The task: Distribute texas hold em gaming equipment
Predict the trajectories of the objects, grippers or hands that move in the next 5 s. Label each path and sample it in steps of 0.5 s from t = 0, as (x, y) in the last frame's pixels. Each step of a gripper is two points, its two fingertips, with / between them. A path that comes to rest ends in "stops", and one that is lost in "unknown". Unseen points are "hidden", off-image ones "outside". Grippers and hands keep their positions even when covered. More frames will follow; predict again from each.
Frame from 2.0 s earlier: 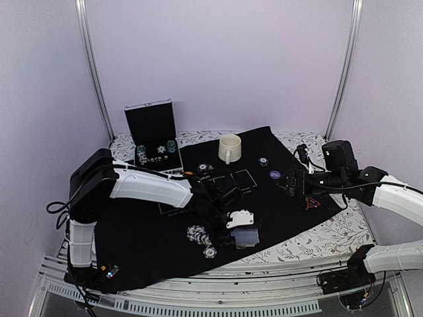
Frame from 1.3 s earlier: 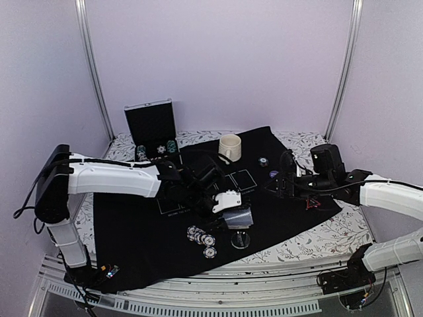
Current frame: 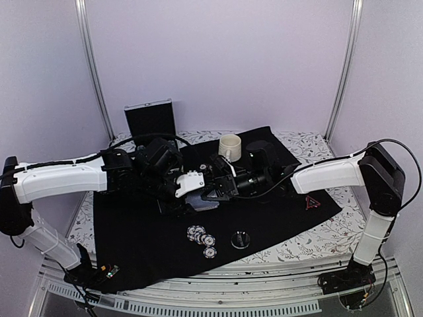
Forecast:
blue-backed card deck: (202, 199) (195, 193) (194, 192) (194, 190) (194, 191) (193, 190) (193, 190) (189, 183) (185, 176) (182, 172) (181, 170)
blue-backed playing card: (202, 198) (197, 192) (195, 191) (195, 190) (198, 190) (202, 188) (208, 185) (227, 157) (227, 146) (208, 149) (199, 152)
blue-backed playing card: hidden hidden hidden hidden hidden (193, 190) (193, 189) (189, 181) (185, 175) (182, 171) (181, 169)
robot's left gripper: (192, 195)/(195, 213) (185, 182)/(191, 208) (188, 187)/(192, 206) (187, 187)/(191, 203) (187, 189)/(190, 204) (187, 189)/(190, 204) (187, 189)/(190, 203) (181, 185)/(186, 198) (176, 179)/(181, 191) (173, 176)/(180, 187) (172, 174)/(179, 186)
robot's right gripper: (203, 199)/(203, 200) (197, 190)/(197, 191) (195, 189)/(196, 189) (195, 190)/(200, 191) (201, 189)/(206, 189) (204, 188)/(208, 188) (209, 187)/(212, 187) (225, 172)/(225, 172) (221, 146)/(222, 146) (206, 153)/(206, 153) (193, 149)/(194, 149)

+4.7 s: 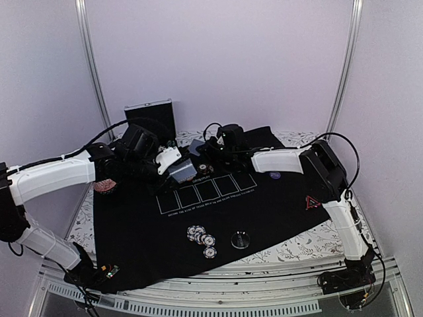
blue-backed playing card: (198, 148) (200, 157) (203, 160) hidden hidden hidden hidden hidden (204, 161) stops
blue-backed playing card: (182, 170) (180, 168) (179, 167) (179, 167) (180, 167) (180, 167) (182, 165) (188, 161) (196, 150) (207, 121) (199, 142)
robot's right gripper: (198, 149)/(198, 149) (194, 150)/(195, 153) (197, 153)/(203, 160) (197, 109)/(215, 117) (197, 139)/(209, 134) (182, 165)/(193, 159) (188, 164)/(195, 160) (195, 161)/(196, 160) (203, 149)/(204, 149) (213, 122)/(213, 122) (201, 144)/(201, 145)

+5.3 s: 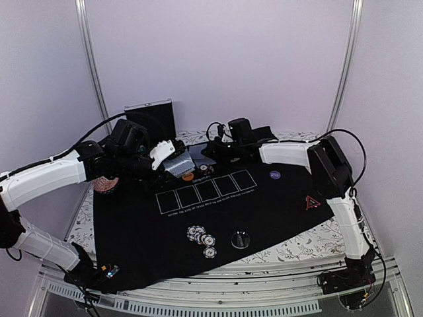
blue-backed playing card: (200, 151) (195, 208) (204, 223) (210, 229) stops
blue-backed playing card: (179, 163) (179, 163) (180, 164) (180, 165) (181, 166) (187, 162) (200, 160) (239, 168) (277, 177) (284, 183) (284, 184)
robot's right gripper: (202, 153)/(202, 153) (202, 203)/(202, 204) (209, 215)/(227, 211) (189, 157)/(203, 148) (183, 165)/(193, 159) (192, 159)/(197, 156) (200, 154)/(200, 154) (258, 124)/(258, 124) (291, 176)/(291, 176) (284, 171)/(299, 181) (208, 151)/(220, 140)

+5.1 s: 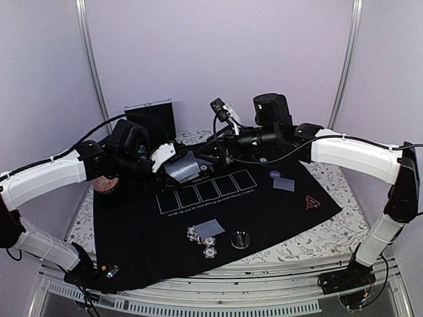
blue-backed playing card: (182, 166) (184, 166) (191, 162) (210, 136) (211, 123) (196, 140) (197, 150) (197, 159) (197, 159) (197, 159) hidden
blue-backed playing card: hidden hidden (182, 166) (182, 166) (181, 165) (181, 164) (181, 164) (181, 164) (181, 165) (182, 165) (188, 160)
robot's right gripper: (197, 154)/(208, 142) (188, 162)/(196, 155) (197, 158)/(197, 157) (221, 130)/(221, 130) (212, 123)/(212, 123) (202, 145)/(203, 145) (204, 151)/(210, 150) (198, 134)/(216, 129) (192, 151)/(204, 138) (190, 162)/(194, 158) (197, 157)/(197, 156)

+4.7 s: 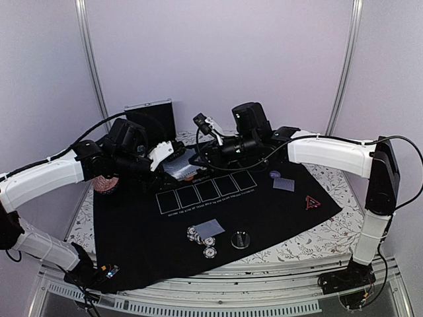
blue-backed playing card: (182, 164) (189, 159) (190, 160) (191, 160) (194, 157) (195, 156) (192, 160) (193, 160) (198, 154) (208, 161) (220, 216)
robot's right gripper: (191, 161)/(192, 160) (199, 155)/(199, 155) (197, 159)/(199, 157) (199, 159)/(201, 157) (202, 155)/(203, 155) (203, 153)/(204, 153) (202, 157)/(203, 156) (204, 155)/(205, 155) (208, 154)/(208, 154) (237, 137)/(237, 137) (237, 209)/(237, 209)

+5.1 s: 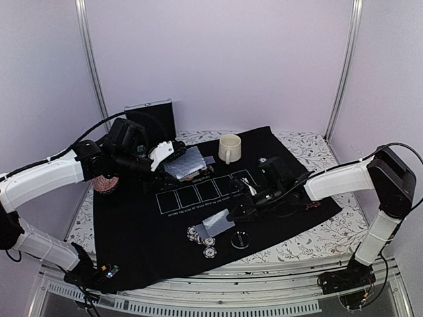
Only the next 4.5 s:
blue-backed playing card: (186, 162) (186, 162) (186, 162) (190, 158) (194, 153) (197, 150) (190, 161) stops
robot's right gripper: (229, 218)/(229, 218) (220, 216)/(226, 219) (211, 164)/(227, 157) (198, 160)/(203, 156) (205, 152)/(205, 152) (212, 143)/(212, 143) (203, 157)/(203, 157) (199, 156)/(205, 153) (199, 157)/(210, 150) (198, 156)/(206, 150)

